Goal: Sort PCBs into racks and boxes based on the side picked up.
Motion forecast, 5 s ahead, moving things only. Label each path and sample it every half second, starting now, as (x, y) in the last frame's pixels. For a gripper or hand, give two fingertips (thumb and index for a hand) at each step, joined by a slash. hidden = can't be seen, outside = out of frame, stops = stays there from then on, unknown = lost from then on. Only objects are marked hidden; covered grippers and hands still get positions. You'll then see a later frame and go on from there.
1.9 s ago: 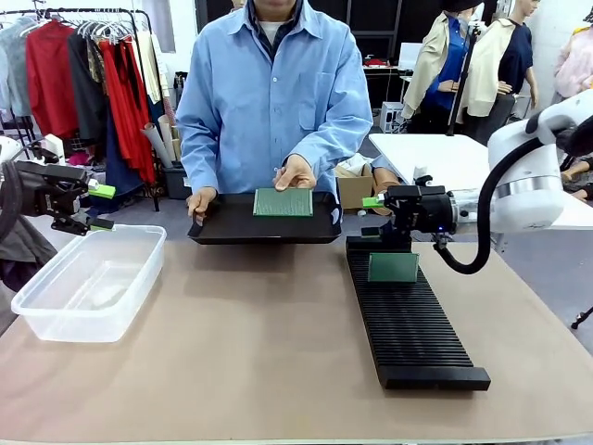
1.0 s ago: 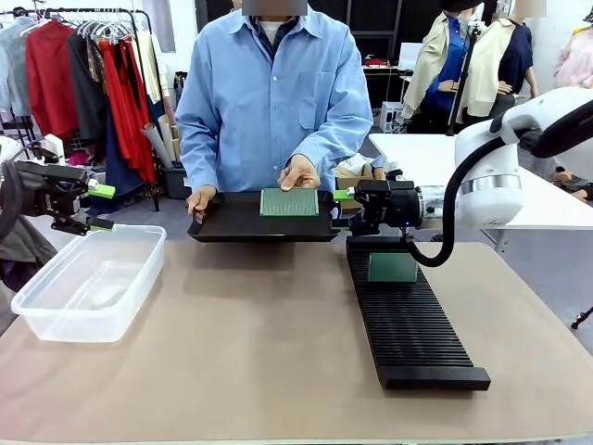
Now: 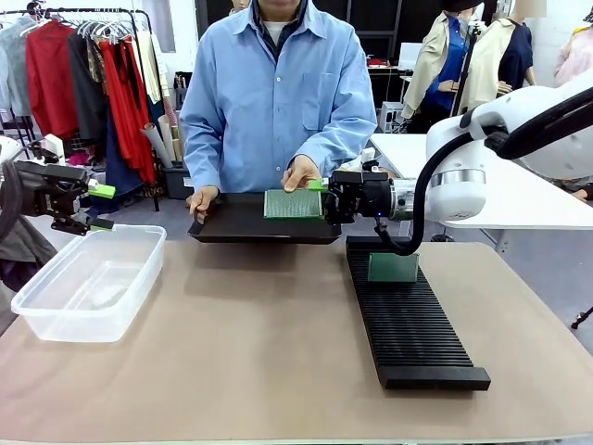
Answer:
black tray: (265, 219) (266, 219) (267, 219) (266, 218) (265, 218) (262, 218) (260, 219) (252, 221) (246, 221) stops
hand on the left: (199, 210)/(192, 214) (201, 210)/(193, 214) (202, 210)/(193, 214) (201, 209)/(193, 214) (200, 209)/(191, 213) (198, 209)/(190, 214) (196, 210)/(188, 214) (188, 212)/(180, 216) (182, 211)/(173, 215) stops
hand on the right: (288, 190)/(292, 194) (289, 189)/(293, 193) (288, 188)/(292, 192) (288, 188)/(292, 192) (288, 188)/(292, 193) (288, 188)/(294, 193) (287, 188)/(296, 194) (331, 214)/(341, 229) (315, 212)/(318, 223) stops
robot's right gripper: (308, 210)/(310, 184) (305, 211)/(306, 187) (302, 201)/(302, 190) (300, 195)/(300, 195) stops

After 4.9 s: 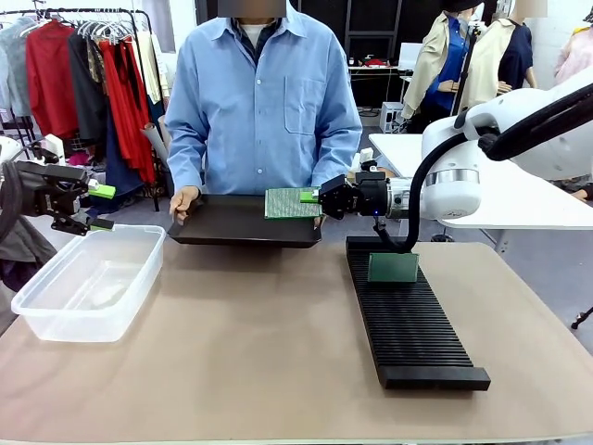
green circuit board: (294, 203) (295, 203) (312, 196) (348, 192) (373, 206) (395, 222) (409, 245) (412, 259) (417, 270) (414, 282) (413, 291)
black tray: (246, 222) (254, 222) stops
hand on the left: (180, 210)/(171, 214) (187, 210)/(179, 213) (191, 209)/(183, 212) stops
hand on the right: (316, 212)/(318, 224) (328, 215)/(326, 227) (338, 216)/(329, 227) stops
robot's right gripper: (301, 196)/(301, 196) (301, 196)/(301, 196) (318, 189)/(318, 189) (354, 187)/(355, 186) (386, 194)/(386, 193) (409, 214)/(410, 214) (417, 240)/(417, 240) (423, 254)/(423, 254) (425, 267)/(426, 267) (422, 281)/(422, 281) (421, 287)/(421, 287)

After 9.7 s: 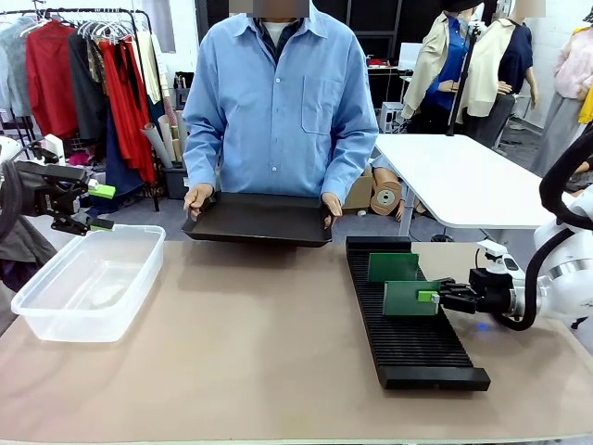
robot's right gripper: (416, 291)/(419, 295) (413, 284)/(422, 295) (415, 282)/(427, 296) (415, 283)/(427, 297) (415, 283)/(427, 297) (415, 283)/(427, 298) (412, 267)/(425, 283) (412, 253)/(426, 256) (424, 254)/(435, 232) (434, 258)/(439, 226) (435, 250)/(441, 215)

